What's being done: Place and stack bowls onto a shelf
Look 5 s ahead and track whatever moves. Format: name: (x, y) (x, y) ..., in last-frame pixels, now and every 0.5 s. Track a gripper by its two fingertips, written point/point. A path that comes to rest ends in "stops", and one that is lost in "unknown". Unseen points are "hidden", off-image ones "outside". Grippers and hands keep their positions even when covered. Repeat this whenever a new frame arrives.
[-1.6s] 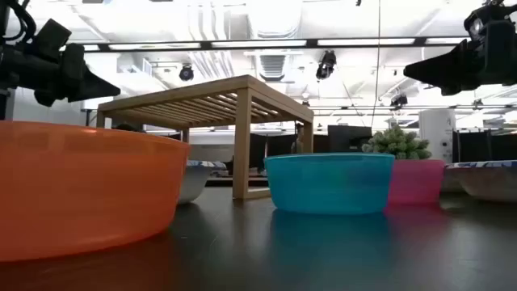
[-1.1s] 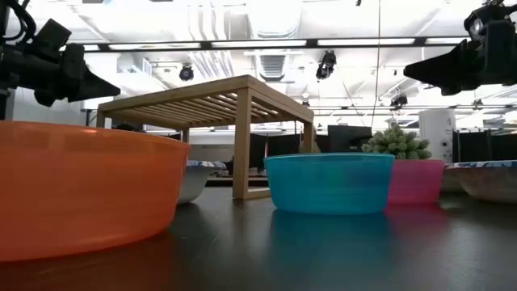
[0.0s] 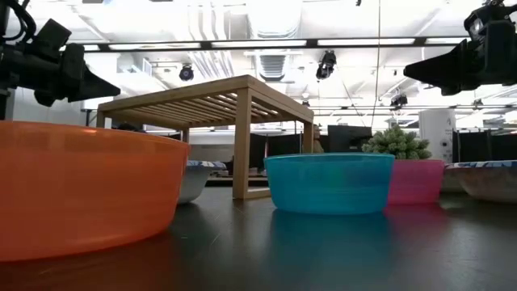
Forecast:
left gripper: (120, 92)/(119, 90) (120, 92)/(119, 90) (120, 92)/(119, 90) (120, 92)/(119, 90) (120, 92)/(119, 90) (120, 89)/(119, 86) (121, 73)/(120, 68) (122, 57)/(121, 51) (119, 51)/(120, 43) (102, 82)/(109, 76) (89, 113)/(102, 108)
right gripper: (403, 74)/(406, 68) (403, 74)/(406, 68) (403, 74)/(406, 68) (403, 74)/(406, 68) (403, 73)/(406, 66) (404, 68)/(407, 58) (406, 54)/(409, 44) (408, 41)/(412, 30) (410, 30)/(414, 19) stops

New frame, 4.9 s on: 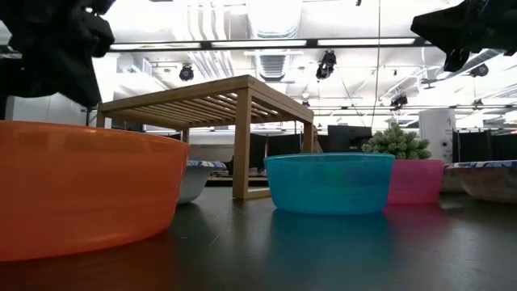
patterned paper bowl: (168, 181) (168, 181) (168, 181) (164, 179) (155, 175) (130, 88) (178, 13) (179, 63) (173, 76) (170, 82) (172, 89)
left gripper: (89, 107)/(100, 102) (92, 137)/(108, 132) (95, 166)/(117, 163) (108, 176)/(113, 174) (93, 165)/(98, 164) (105, 99)/(111, 95) outside (161, 51)/(165, 49) (160, 68)/(164, 66) (163, 75)/(167, 73) (158, 82)/(168, 81)

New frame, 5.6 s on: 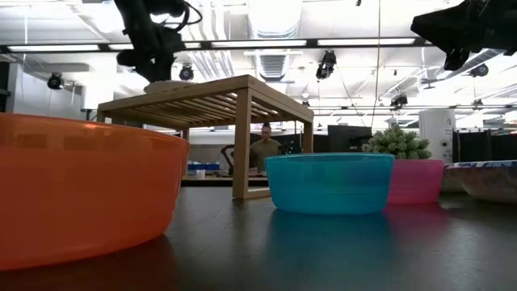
left gripper: (154, 84)/(169, 82) (142, 83)/(158, 81) (114, 27)/(156, 22) outside outside outside outside outside outside outside outside
right gripper: (410, 29)/(414, 18) (410, 29)/(414, 18) (410, 28)/(414, 18) (412, 11)/(416, 7) outside outside (368, 73)/(360, 66) (354, 115)/(348, 111) (330, 133)/(321, 130) (336, 168)/(327, 164) (339, 171)/(333, 167)

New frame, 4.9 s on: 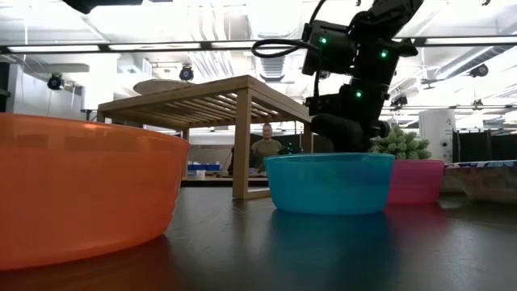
lime green plastic bowl: hidden hidden hidden hidden hidden (339, 131) (312, 62) (255, 74) (254, 82) stops
right gripper: (341, 179)/(335, 175) (330, 139)/(326, 135) (335, 147)/(330, 144) (339, 174)/(336, 171) (339, 171)/(336, 168) (325, 121)/(323, 118) (301, 43)/(298, 39) (245, 62)/(242, 59) (240, 71)/(238, 68) (249, 64)/(242, 60) (272, 77)/(265, 74)

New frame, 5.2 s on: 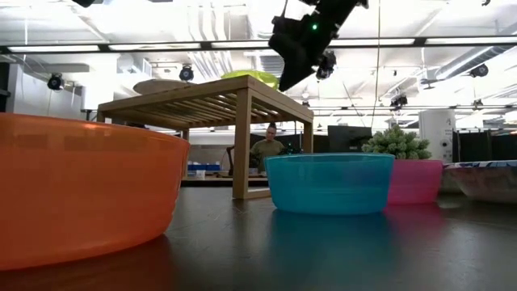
right gripper: (282, 91)/(279, 88) (291, 75)/(287, 72) (312, 48)/(309, 44) (325, 38)/(322, 33) (326, 38)/(322, 33) (326, 36)/(323, 31) (326, 34)/(323, 29) (326, 34)/(323, 28) (327, 36)/(324, 30) stops

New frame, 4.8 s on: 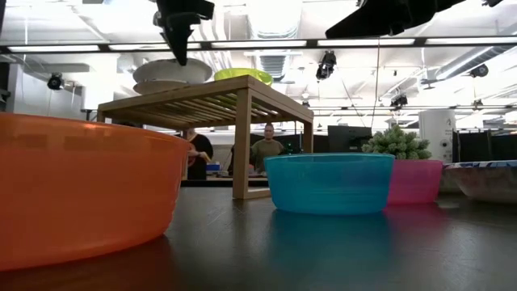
patterned paper bowl: (172, 74) (174, 78) (166, 86) stops
pink plastic bowl: (406, 182) (406, 182) (406, 182) (406, 182) (406, 182) (406, 182) (406, 182) (403, 176) (391, 145) (380, 115) (305, 10)
left gripper: (183, 66)/(184, 64) (185, 67)/(187, 65) (179, 64)/(186, 62) (160, 59)/(167, 56) (142, 54)/(147, 50) (133, 53)/(139, 48) (140, 59)/(146, 54) (145, 59)/(150, 54) (150, 52)/(154, 47) (154, 46)/(158, 41) (153, 47)/(158, 41)
right gripper: (327, 38)/(325, 32) (327, 38)/(325, 32) (328, 39)/(326, 33) (331, 60)/(328, 54) (335, 80)/(331, 75) (350, 109)/(345, 103) (382, 148)/(374, 144) (391, 171)/(381, 167) (389, 140)/(382, 136) (388, 108)/(383, 105) (323, 10)/(318, 6)

